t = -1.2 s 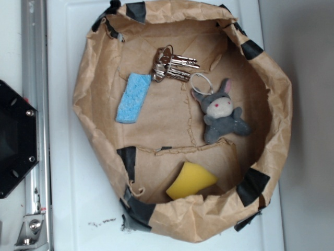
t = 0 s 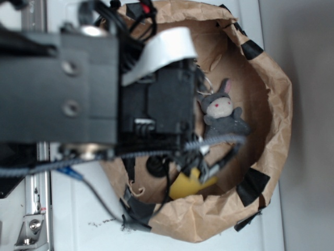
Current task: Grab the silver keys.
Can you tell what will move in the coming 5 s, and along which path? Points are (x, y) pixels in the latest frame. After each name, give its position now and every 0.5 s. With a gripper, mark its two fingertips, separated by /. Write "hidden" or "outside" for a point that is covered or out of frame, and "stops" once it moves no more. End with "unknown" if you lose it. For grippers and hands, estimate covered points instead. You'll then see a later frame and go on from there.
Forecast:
silver keys: hidden hidden hidden hidden (173, 65) (173, 65) (173, 65) (172, 65) (167, 68) (155, 104) (171, 106)
blue sponge: hidden hidden (133, 98) (133, 98) (133, 98) (133, 98) (133, 98) (133, 98) (132, 99) (126, 100) (124, 101)
black robot gripper: (170, 125)/(175, 84) (170, 107)/(175, 71) (175, 109)/(181, 73) (180, 95)/(187, 60) (177, 79)/(181, 43) (171, 76)/(175, 43) (167, 74)/(172, 44) (164, 70)/(167, 50) (159, 68)/(161, 57) (153, 98)/(156, 90) (176, 103)/(179, 96)

